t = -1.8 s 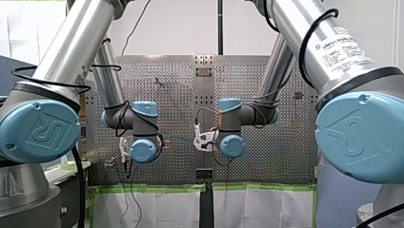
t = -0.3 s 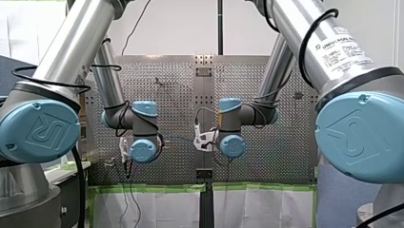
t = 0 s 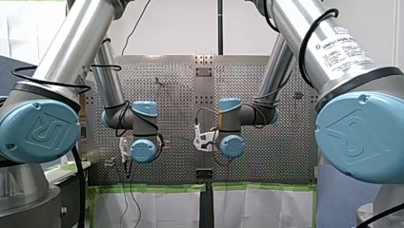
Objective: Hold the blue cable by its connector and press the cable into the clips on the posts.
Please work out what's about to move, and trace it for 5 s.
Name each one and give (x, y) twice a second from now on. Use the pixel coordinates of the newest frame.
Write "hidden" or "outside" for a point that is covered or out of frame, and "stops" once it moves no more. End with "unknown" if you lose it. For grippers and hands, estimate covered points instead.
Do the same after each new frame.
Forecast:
blue cable: (136, 169) (136, 169) (136, 169) (136, 169) (136, 169) (136, 169) (135, 169) (134, 171) (131, 177) (130, 173) (130, 169)
robot's left gripper: (159, 139) (159, 139) (159, 139) (159, 139) (159, 139) (159, 139) (158, 139) (156, 141) (147, 156) (147, 153) (146, 143)
robot's right gripper: (215, 135) (215, 135) (215, 135) (215, 135) (215, 135) (215, 135) (215, 135) (215, 136) (215, 149) (214, 148) (204, 122)

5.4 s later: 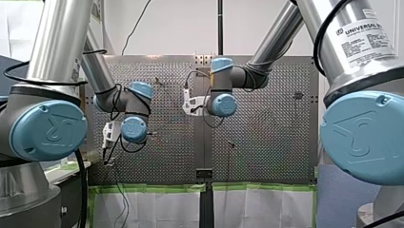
blue cable: (129, 166) (130, 158) (131, 151) (132, 144) (129, 141) stops
robot's left gripper: (142, 136) (138, 121) (143, 106) (148, 86) (143, 86) (140, 85) (139, 80) (142, 77) (143, 81) (145, 80) (142, 82)
robot's right gripper: (201, 106) (201, 104) (198, 98) (194, 92) (192, 84) (190, 75) (189, 73) (188, 68) (188, 72) (192, 73) (195, 74)

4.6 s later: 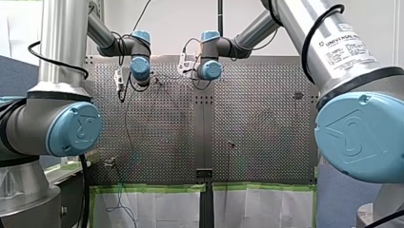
robot's right gripper: (193, 73) (195, 74) (196, 78) (197, 79) (197, 79) (198, 80) (197, 84) (198, 87) (198, 88) (199, 85) (201, 84)

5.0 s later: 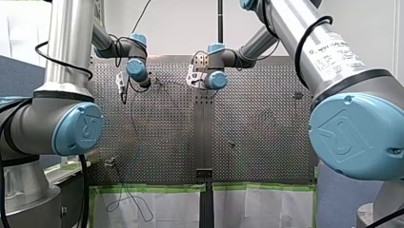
robot's left gripper: (147, 82) (147, 84) (146, 84) (144, 85) (144, 89) (143, 81) (152, 81) (153, 77) stops

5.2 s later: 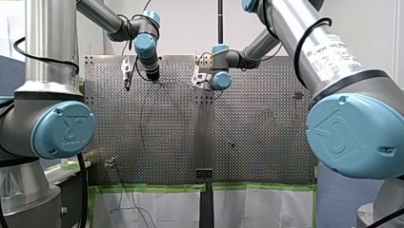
robot's left gripper: (155, 76) (160, 74) (164, 76) (165, 81) (166, 82) (168, 79) (166, 78) (168, 77) (169, 76) (171, 76) (175, 85)
robot's right gripper: (207, 85) (207, 85) (207, 85) (207, 86) (206, 86) (206, 88) (206, 90) (205, 90) (205, 90) (207, 93) (214, 98)

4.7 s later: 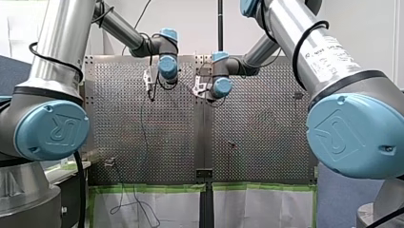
blue cable: (146, 137) (144, 133) (143, 130) (143, 128) (143, 127) (143, 127) (144, 127) (145, 128) stops
robot's left gripper: (173, 79) (177, 91) (183, 102) (189, 116) (197, 123) (205, 134) (206, 139) (207, 149) (215, 149) (215, 143) (219, 147)
robot's right gripper: (210, 97) (216, 100) (224, 112) (233, 118) (240, 127) (243, 136) (244, 147) (252, 150) (255, 150) (261, 153) (268, 153)

